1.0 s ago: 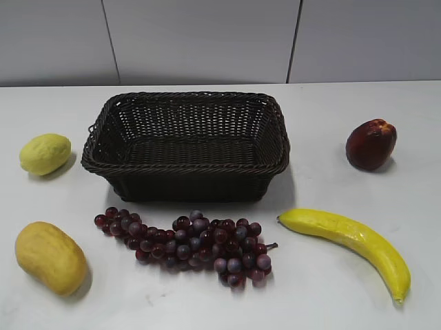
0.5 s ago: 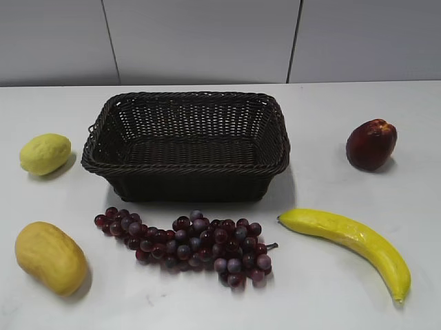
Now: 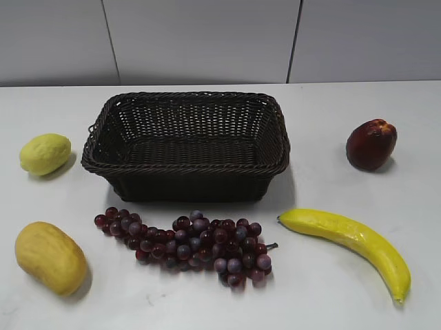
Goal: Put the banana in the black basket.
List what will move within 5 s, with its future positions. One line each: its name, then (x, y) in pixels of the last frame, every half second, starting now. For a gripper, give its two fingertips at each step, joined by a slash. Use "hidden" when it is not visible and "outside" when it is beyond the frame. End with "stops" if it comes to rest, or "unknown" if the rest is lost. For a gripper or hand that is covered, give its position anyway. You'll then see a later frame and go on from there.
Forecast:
yellow banana: (358, 241) (358, 241) (358, 241) (358, 241) (358, 241) (358, 241) (356, 239) (357, 223) (348, 108) (291, 54) (234, 60)
robot's right gripper: outside outside (425, 194)/outside (372, 236)/(408, 218) (350, 238)/(383, 216) (341, 242)/(368, 222) (343, 245)/(362, 232) (350, 235)/(366, 223) (356, 134)/(375, 123) (288, 44)/(308, 37) (216, 89)/(233, 82)

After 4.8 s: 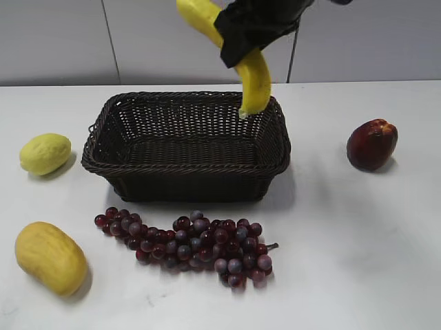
yellow banana: (237, 47) (230, 81) (222, 115) (216, 142) stops
robot's right gripper: (227, 64)/(245, 57) (214, 112)/(232, 103) (214, 114)/(243, 98) (257, 67)/(294, 49) (336, 67)/(380, 46) outside outside stops

